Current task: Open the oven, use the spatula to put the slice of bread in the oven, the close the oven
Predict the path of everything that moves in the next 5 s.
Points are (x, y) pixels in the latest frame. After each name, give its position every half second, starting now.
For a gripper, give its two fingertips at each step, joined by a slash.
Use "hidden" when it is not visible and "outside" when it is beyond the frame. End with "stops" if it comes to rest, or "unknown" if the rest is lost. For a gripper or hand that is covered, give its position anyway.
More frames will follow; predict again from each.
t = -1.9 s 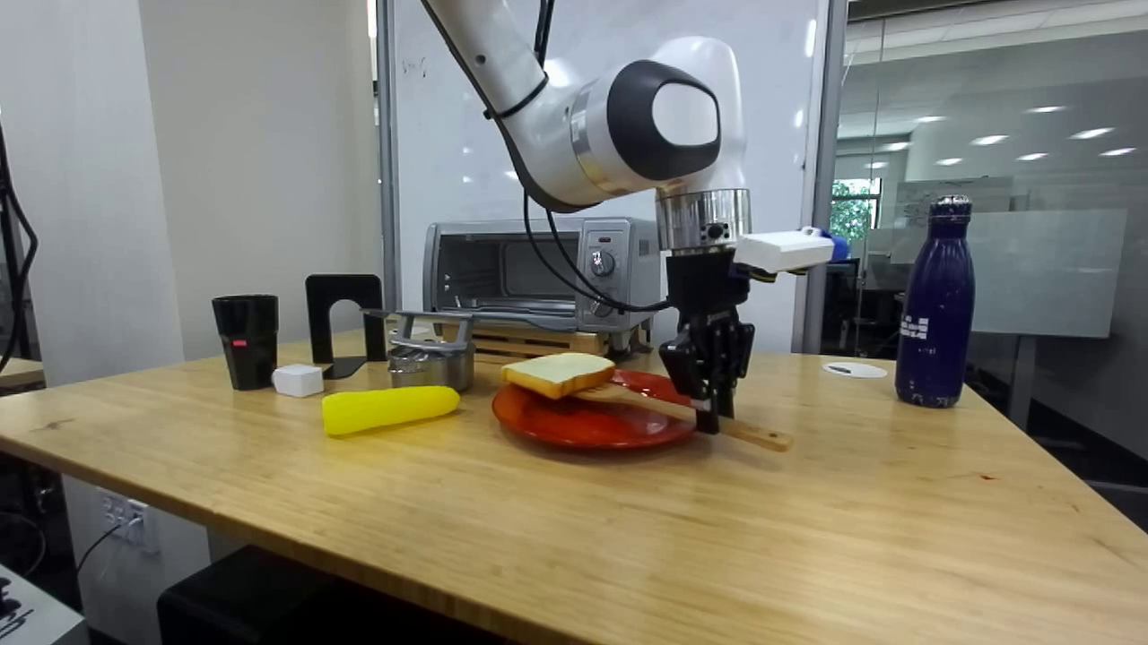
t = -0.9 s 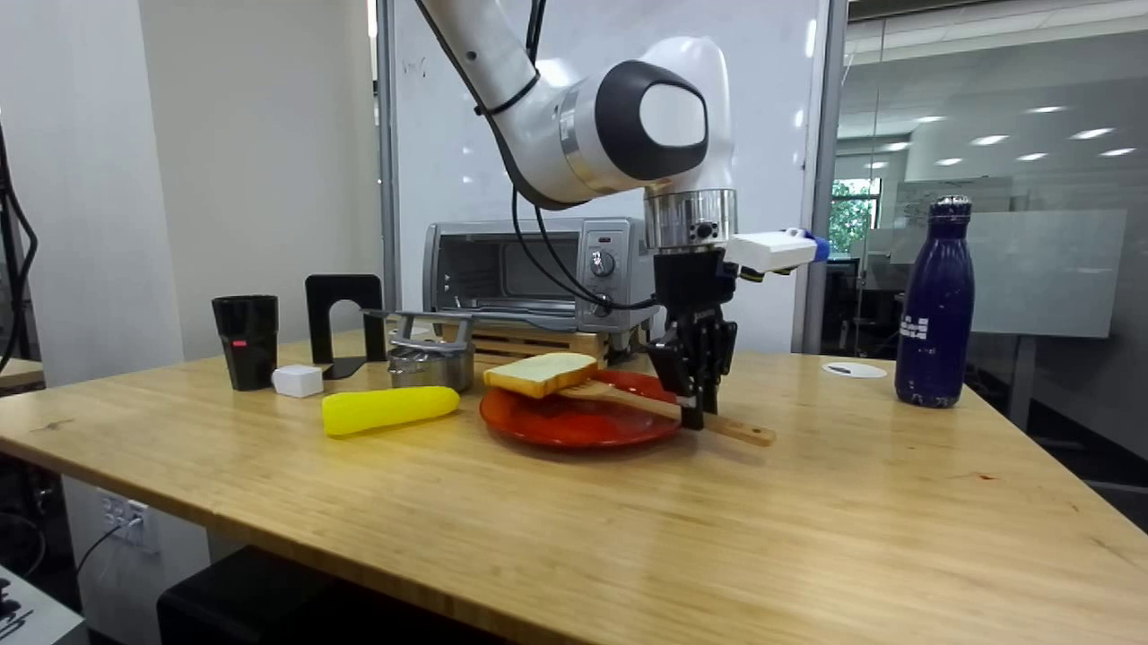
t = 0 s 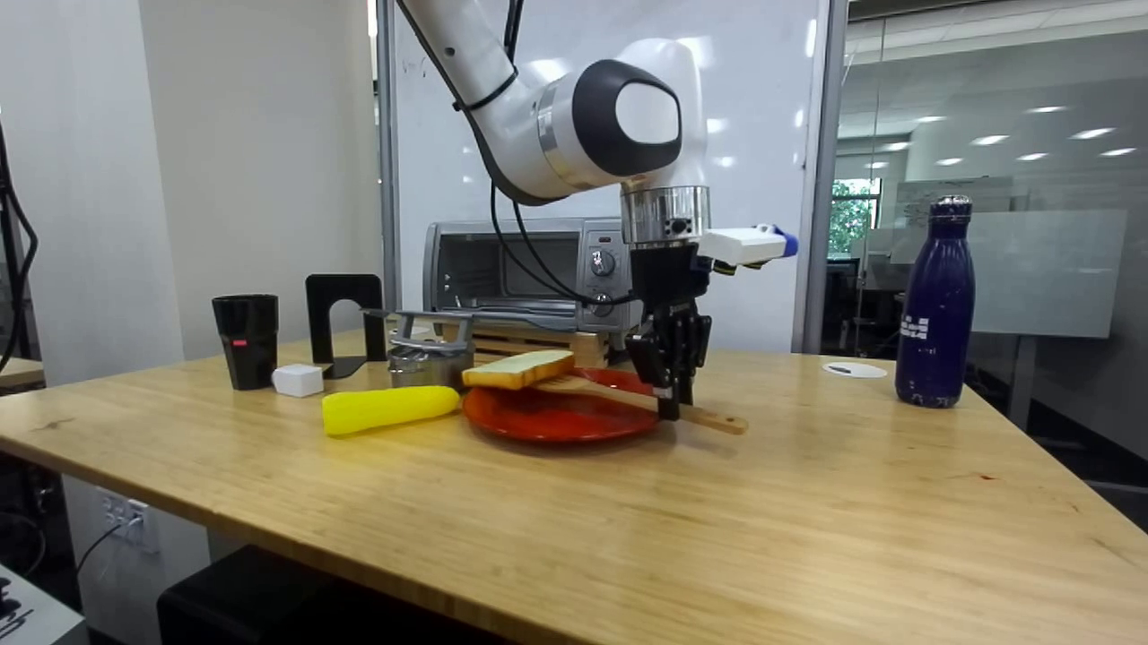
wooden spatula: (617, 394) (614, 386) (605, 392) (590, 395) (575, 394) (575, 397) (577, 402) (581, 401) (585, 394) (573, 398) (554, 364)
slice of bread: (518, 369) (509, 364) (496, 371) (487, 376) (483, 375) (485, 374) (486, 376) (484, 370) (479, 358) (460, 358) (444, 327)
gripper: (682, 413)/(671, 420) (677, 398)/(667, 406) (668, 406)/(658, 413) (649, 406)/(640, 412) (635, 403)/(626, 410) (634, 406)/(625, 414) (639, 414)/(630, 424) (644, 418)/(634, 429) (650, 411)/(640, 422) (647, 419)/(636, 430) (629, 397)/(619, 408)

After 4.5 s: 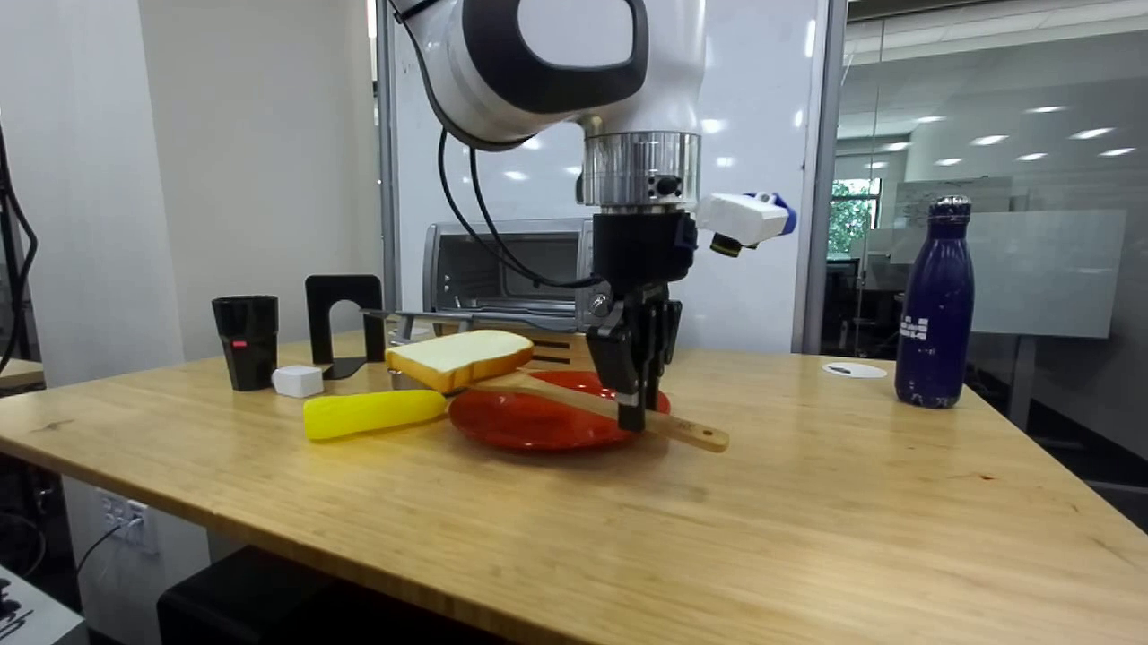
wooden spatula: (572, 398) (553, 361) (534, 325) (525, 289) (549, 269) (558, 273) (558, 272) (556, 271) (556, 272) (543, 271) (520, 266)
slice of bread: (459, 358) (443, 324) (427, 291) (425, 257) (483, 239) (509, 244) (514, 245) (515, 246) (515, 247) (500, 248) (478, 248)
gripper: (645, 420)/(635, 431) (628, 394)/(618, 405) (597, 345)/(588, 353) (593, 309)/(580, 314) (600, 284)/(583, 287) (600, 291)/(580, 293) (592, 288)/(573, 290) (590, 290)/(572, 291) (591, 290)/(572, 291) (583, 289)/(564, 290) (554, 281)/(537, 282)

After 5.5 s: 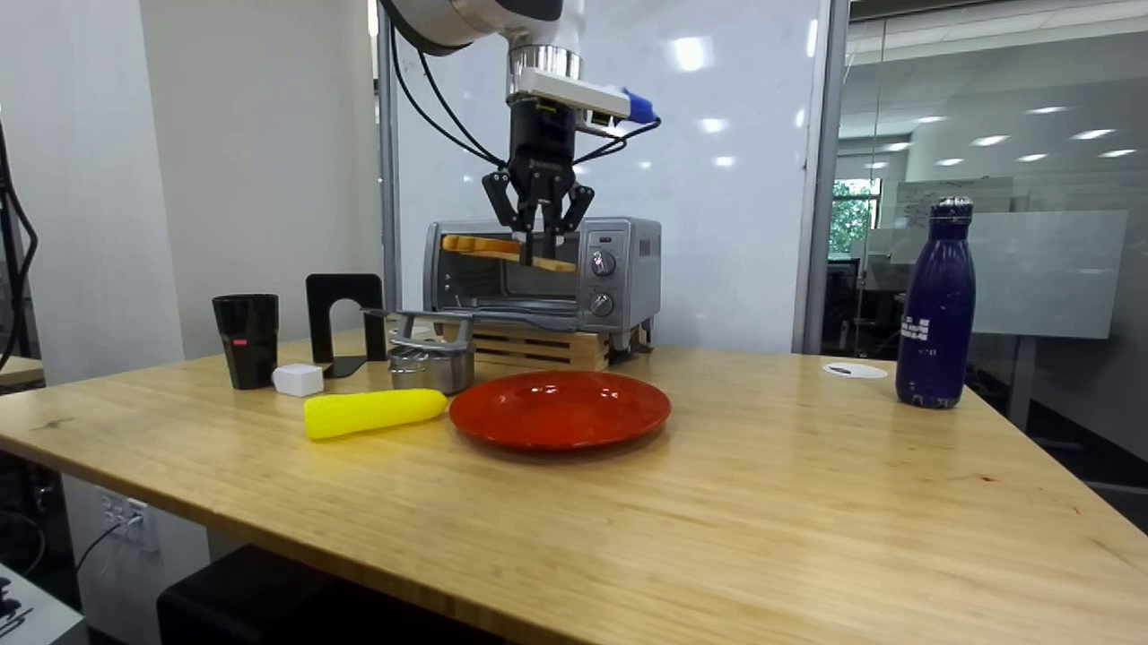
wooden spatula: (517, 256) (520, 256) (522, 251) (525, 249) (509, 243) (496, 228) (505, 239) (522, 247) (540, 254) (559, 260) (570, 256)
slice of bread: (483, 245) (491, 247) (494, 244) (496, 245) (480, 243) (467, 227) (476, 239) (495, 245) (516, 249) (537, 254) (550, 251)
gripper: (548, 268)/(529, 268) (550, 267)/(531, 265) (550, 259)/(532, 256) (552, 257)/(535, 253) (535, 249)/(519, 242) (523, 235)/(507, 226) (532, 246)/(517, 235) (545, 267)/(529, 256) (555, 265)/(539, 256) (578, 267)/(562, 262) (595, 264)/(579, 260)

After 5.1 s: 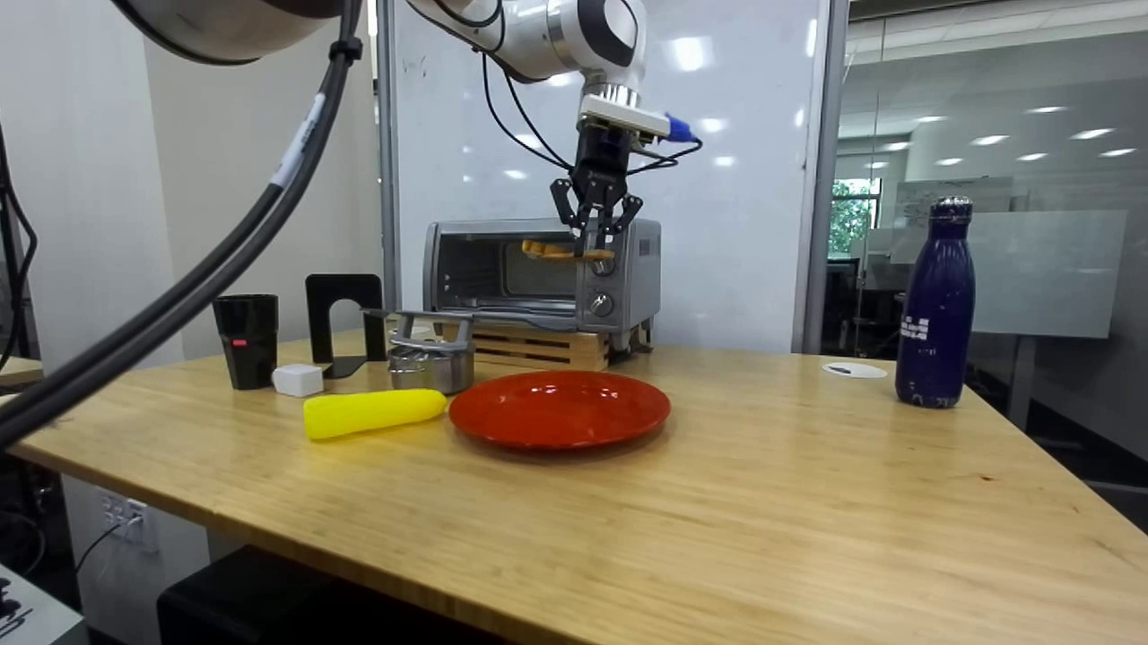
wooden spatula: (572, 254) (567, 253) (563, 247) (547, 238) (543, 229) (542, 216) (546, 217) (550, 218) (546, 218) (538, 217) (529, 206)
slice of bread: (553, 249) (547, 247) (543, 247) (514, 251) (508, 279) (508, 283) (508, 283) (508, 286) (504, 288) (498, 290) (495, 295)
gripper: (597, 263)/(581, 260) (592, 259)/(577, 258) (587, 252)/(571, 251) (568, 228)/(553, 229) (557, 207)/(542, 208) (554, 191)/(539, 191) (559, 190)/(544, 190) (565, 188)/(550, 189) (563, 188)/(548, 188) (555, 187)/(541, 186) (550, 173)/(535, 171)

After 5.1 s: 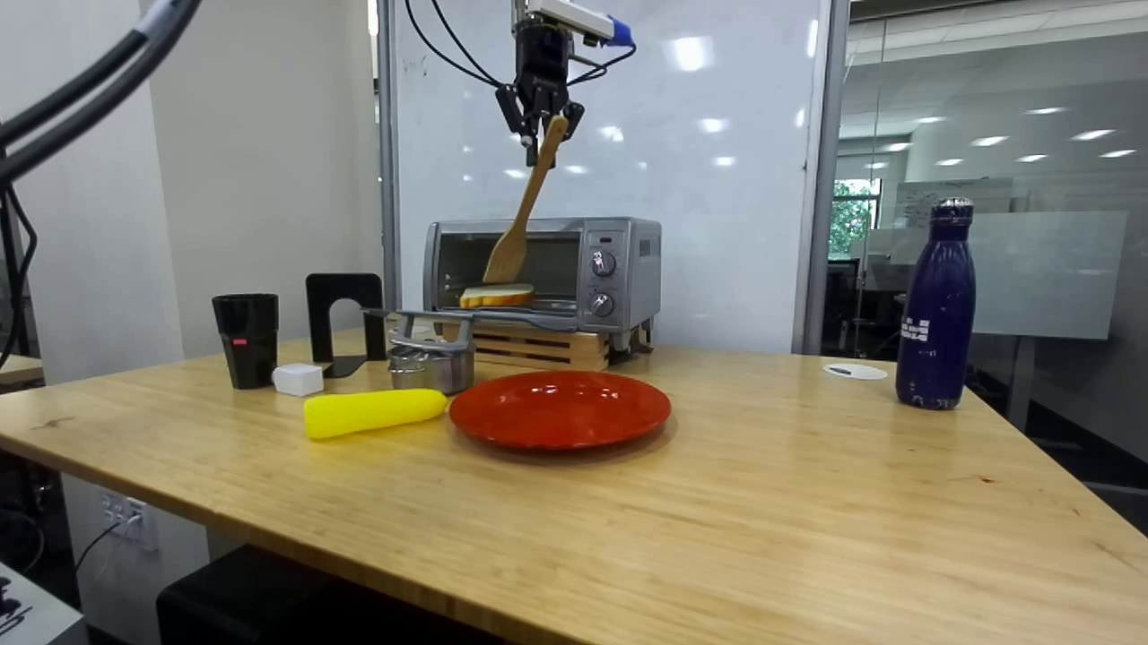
wooden spatula: (527, 204) (528, 185) (535, 172) (532, 159) (529, 146) (523, 140) (509, 145) (496, 150) (477, 147) (465, 145) (463, 149)
gripper: (549, 170)/(535, 167) (552, 150)/(537, 147) (560, 135)/(545, 132) (564, 130)/(549, 127) (562, 130)/(548, 127) (542, 80)/(527, 76) (527, 76)/(512, 72) (525, 113)/(509, 109) (506, 105)/(488, 100) (495, 104)/(477, 98) (495, 107)/(476, 101)

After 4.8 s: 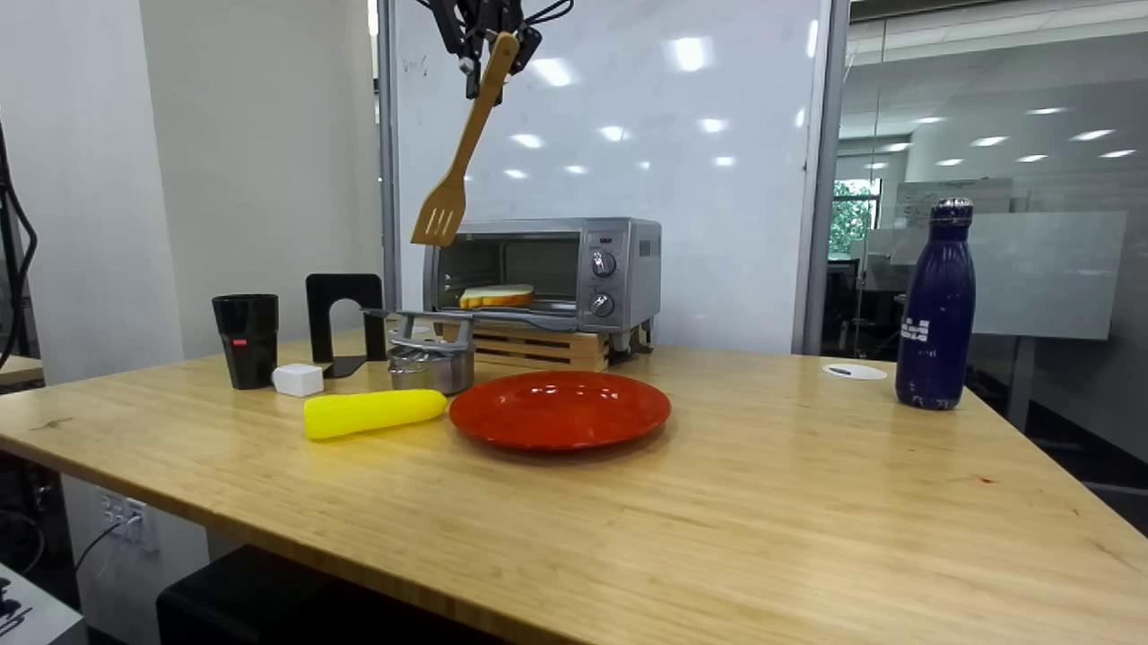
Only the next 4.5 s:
wooden spatula: (466, 147) (457, 150) (416, 122) (437, 128) (452, 154) (462, 174) (466, 179) (480, 201) (520, 267) (547, 312)
gripper: (496, 105)/(477, 99) (491, 108)/(471, 101) (454, 61)/(428, 51) (471, 73)/(440, 61) (514, 93)/(486, 78) (529, 133)/(505, 118) (532, 132)/(508, 117) (531, 132)/(508, 117) (550, 191)/(526, 178) (622, 314)/(600, 311)

